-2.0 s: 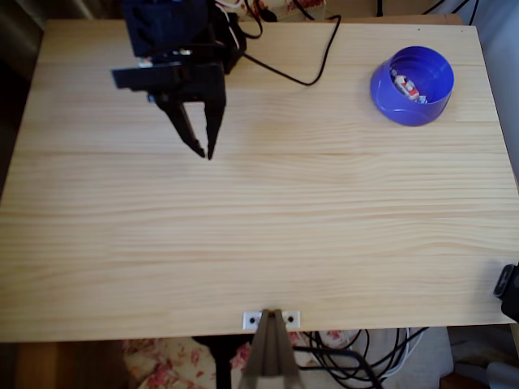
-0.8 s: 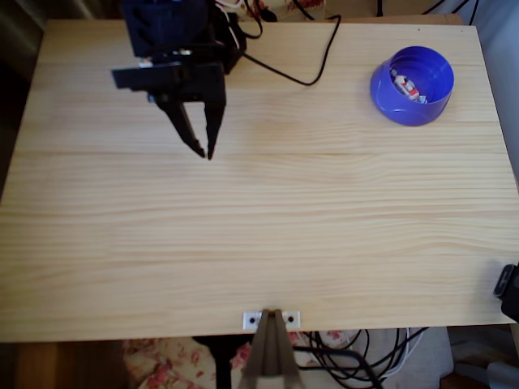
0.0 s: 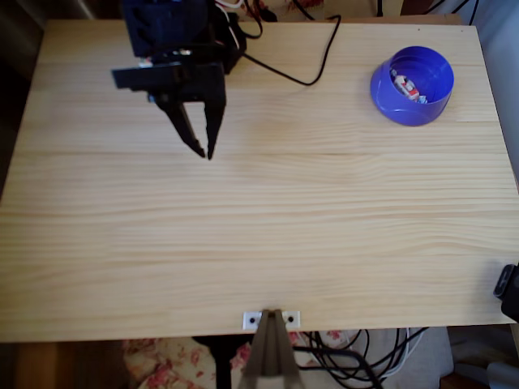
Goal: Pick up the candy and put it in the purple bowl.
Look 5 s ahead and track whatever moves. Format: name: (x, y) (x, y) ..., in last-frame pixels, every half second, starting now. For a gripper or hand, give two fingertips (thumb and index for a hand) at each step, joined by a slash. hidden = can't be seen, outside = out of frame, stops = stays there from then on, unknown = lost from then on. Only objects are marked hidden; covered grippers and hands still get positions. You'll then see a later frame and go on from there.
wrapped candy: (408, 87) (408, 87) (408, 87) (396, 98) (345, 145) (334, 160) (330, 166) stops
human hand: outside outside (470, 26)/(448, 36) (420, 82)/(391, 86) (361, 139)/(332, 127) outside outside outside outside outside outside

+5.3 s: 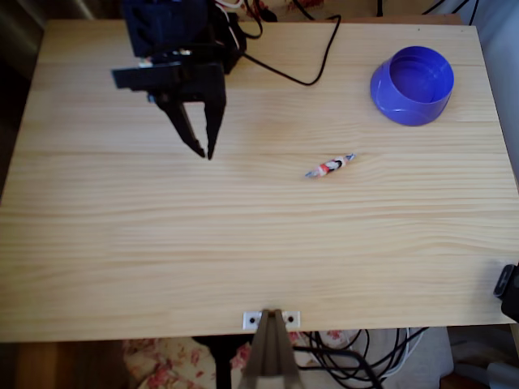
wrapped candy: (330, 166) (330, 166) (330, 166) (330, 166) (330, 166) (330, 166) (330, 166) (330, 166) (330, 166) (330, 166) (355, 163)
gripper: (208, 159)/(208, 159) (215, 158)/(215, 158) (218, 151)/(218, 151) (228, 123)/(227, 123) (292, 109)/(292, 109) (322, 121)/(321, 131) (333, 130)/(336, 144) (346, 152)/(348, 168) (332, 160)/(335, 175) (326, 162)/(329, 180) (329, 166)/(330, 172)

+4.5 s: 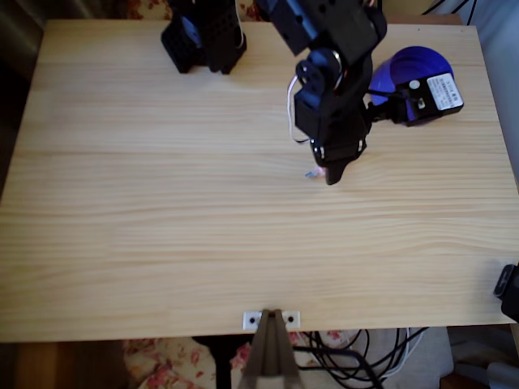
wrapped candy: (330, 166) (355, 163) (381, 160) (462, 51) (461, 30) (418, 86) stops
gripper: (326, 162)/(329, 180) (329, 166)/(330, 172) (356, 167)/(356, 175) (461, 51)/(462, 59) (460, 28)/(462, 36) (441, 46)/(443, 59) (440, 88)/(440, 89) (264, 195)/(263, 195) (183, 169)/(183, 169) (177, 152)/(177, 152) (185, 153)/(185, 153)

